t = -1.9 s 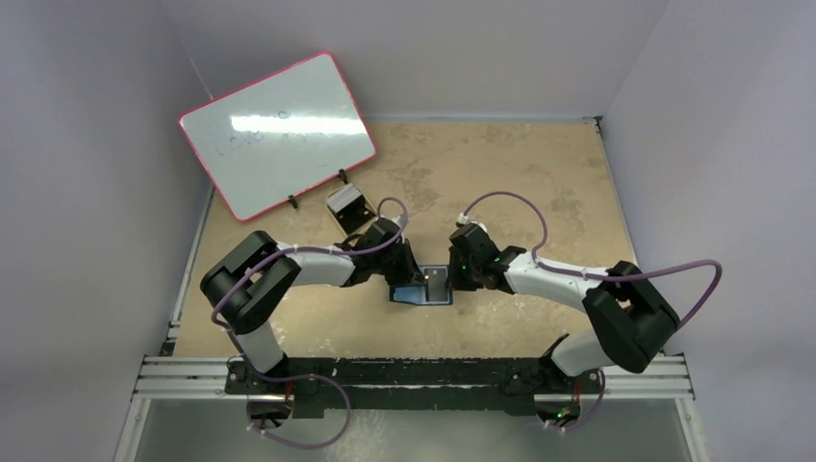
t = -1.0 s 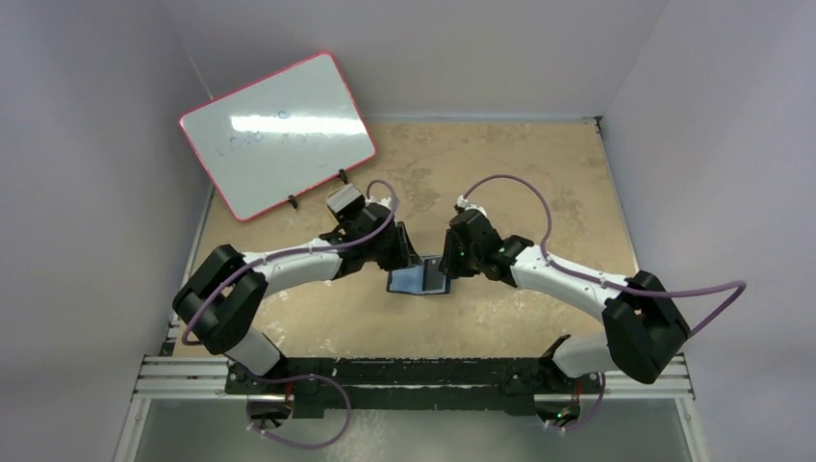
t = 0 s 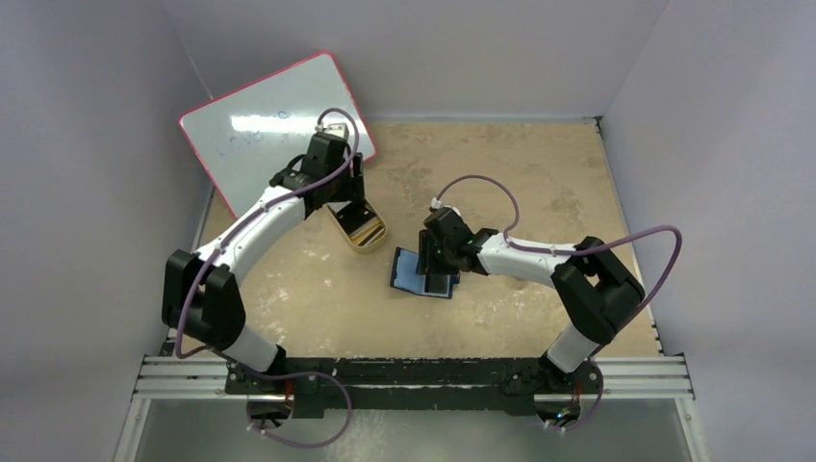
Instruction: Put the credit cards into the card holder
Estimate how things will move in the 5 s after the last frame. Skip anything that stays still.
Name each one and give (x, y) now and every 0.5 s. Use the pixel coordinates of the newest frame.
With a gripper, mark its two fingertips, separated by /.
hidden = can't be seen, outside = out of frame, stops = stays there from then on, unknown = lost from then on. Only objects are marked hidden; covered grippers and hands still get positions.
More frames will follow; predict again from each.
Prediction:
black credit card: (353, 213) (353, 213) (353, 213) (353, 213) (353, 213) (353, 213) (354, 212) hidden (388, 257) (401, 258) (422, 272)
robot's left gripper: (334, 192)/(362, 191) (326, 191)/(353, 198) (330, 196)/(354, 206) (329, 196)/(350, 206) (336, 197)/(348, 203) (342, 197)/(346, 199) (355, 204)/(356, 204) (355, 206)/(356, 207) (376, 247)/(378, 247) (394, 259)/(395, 259) (415, 277)/(416, 276)

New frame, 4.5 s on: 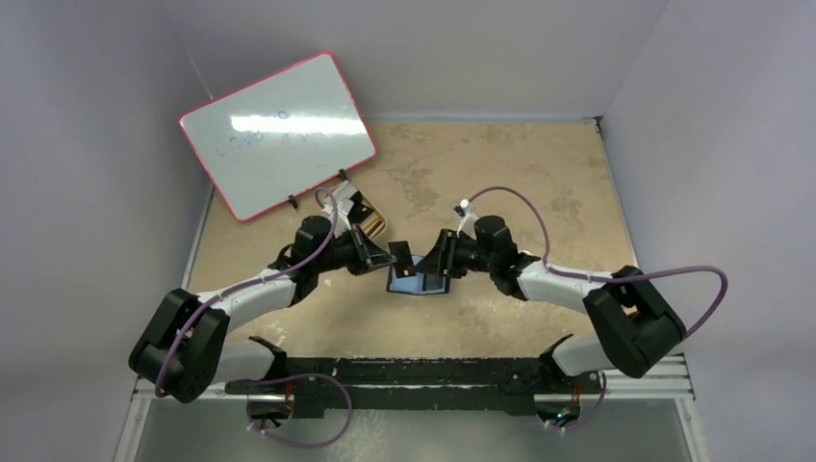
blue card holder: (418, 274) (418, 274) (418, 274) (418, 274) (421, 273) (428, 272) (428, 272) (428, 272) (428, 272) (436, 271) (448, 268)
black credit card: (402, 258) (423, 273) (422, 269) (423, 268) (431, 273) (437, 268) (437, 268) (436, 268) (434, 268) (445, 268) (458, 266)
robot's left gripper: (395, 259)/(396, 259) (415, 276)/(416, 276) (414, 271)/(414, 271) (397, 274)/(404, 272) (387, 284)/(397, 282) (398, 290)/(400, 289) (398, 290)/(401, 289) (399, 290)/(401, 289) (399, 290)/(401, 289) (394, 290)/(397, 289) (397, 279)/(402, 278)
robot's right gripper: (415, 267)/(424, 269) (416, 267)/(424, 269) (417, 266)/(423, 267) (425, 264)/(425, 264) (432, 268)/(432, 268) (438, 264)/(438, 264) (439, 262)/(439, 262) (436, 266)/(436, 266) (432, 265)/(432, 265) (437, 263)/(444, 265) (445, 262)/(457, 264)

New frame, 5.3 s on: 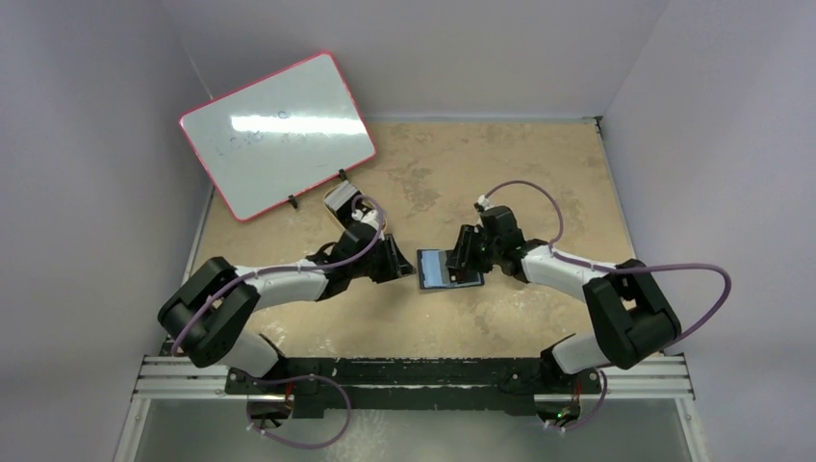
blue card holder: (450, 269) (453, 269) (456, 267) (458, 266) (459, 266) (458, 269) (456, 271) (434, 280) (424, 282) stops
dark grey credit card: hidden hidden hidden hidden hidden (473, 269) (470, 272) (445, 282) (434, 285) stops
black credit card: (460, 267) (460, 266) (460, 264) (460, 264) (459, 264) (455, 267) (448, 270) (422, 278) (411, 280) stops
robot's left gripper: (408, 272)/(415, 270) (422, 273)/(430, 270) (426, 274)/(431, 272) (428, 271)/(433, 270) (425, 270)/(433, 267) (429, 268)/(436, 265) (434, 265)/(435, 265) (413, 273)/(414, 272) (398, 275)/(400, 275) (406, 273)/(409, 273) (410, 273)/(412, 273)
robot's right gripper: (448, 262)/(459, 264) (451, 266)/(462, 268) (448, 262)/(458, 263) (449, 261)/(461, 262) (448, 259)/(465, 261) (442, 263)/(457, 264) (440, 265)/(453, 267) (434, 265)/(443, 266) (418, 277)/(421, 277) stops

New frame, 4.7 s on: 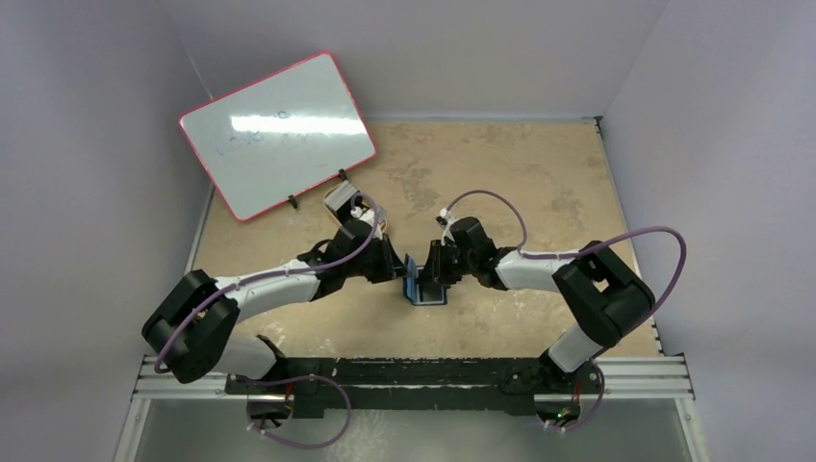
robot's left gripper: (408, 273)/(410, 273) (409, 273)/(410, 273) (397, 269)/(399, 268) (397, 262)/(399, 262) (396, 268)/(398, 268) (396, 268)/(398, 268) (386, 272)/(394, 269) (344, 234)/(363, 228) (322, 195)/(343, 194) (327, 185)/(348, 190) (334, 191)/(354, 199)
robot's right gripper: (418, 279)/(421, 279) (417, 277)/(424, 277) (409, 264)/(428, 264) (414, 269)/(426, 269) (419, 272)/(427, 272) (422, 256)/(433, 256) (410, 270)/(422, 270) (400, 271)/(413, 270) stops

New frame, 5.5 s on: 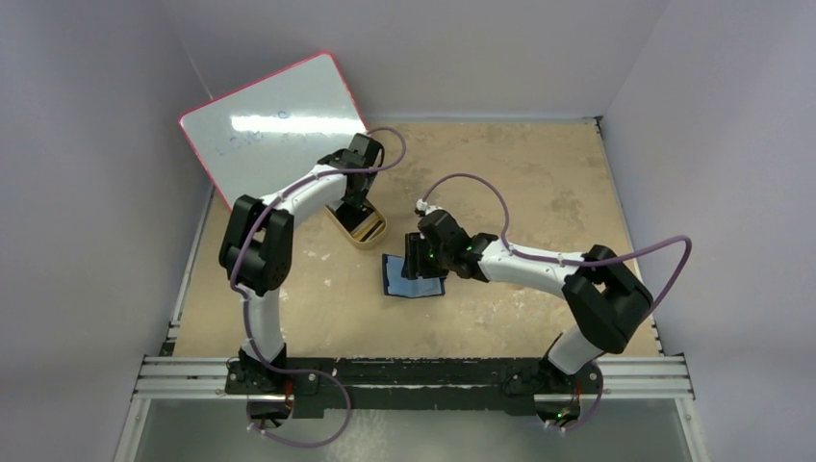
robot's left gripper: (330, 191)/(348, 200) (335, 192)/(345, 197) (340, 190)/(343, 192) (337, 186)/(352, 194) (331, 191)/(350, 201) (333, 192)/(344, 198) (336, 192)/(343, 196) (337, 193)/(343, 196) (335, 191)/(342, 196) (342, 193)/(345, 195) (358, 191)/(360, 192)

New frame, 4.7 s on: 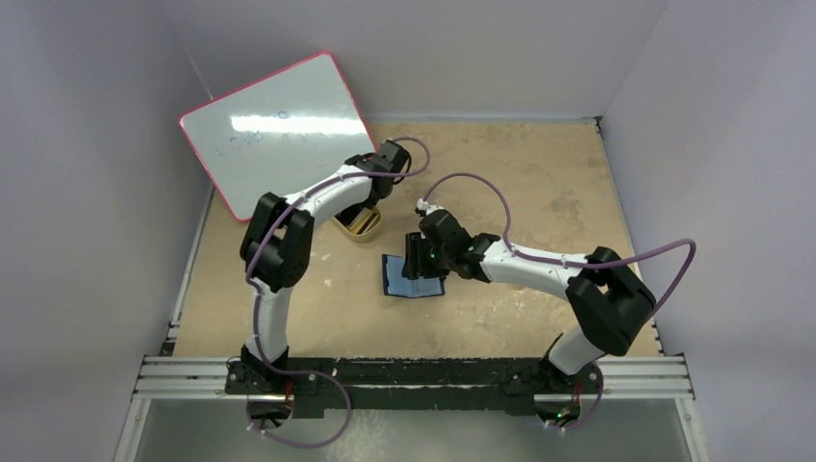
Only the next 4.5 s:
black credit card: (351, 211) (352, 208) (373, 235) (402, 270) (409, 281) stops
robot's left gripper: (347, 197)/(349, 198) (358, 191)/(359, 192) (378, 219)/(380, 219) (401, 266)/(402, 265) (406, 277)/(407, 276) stops
robot's right gripper: (404, 273)/(419, 271) (402, 274)/(418, 272) (413, 265)/(429, 264) (419, 264)/(434, 263) stops

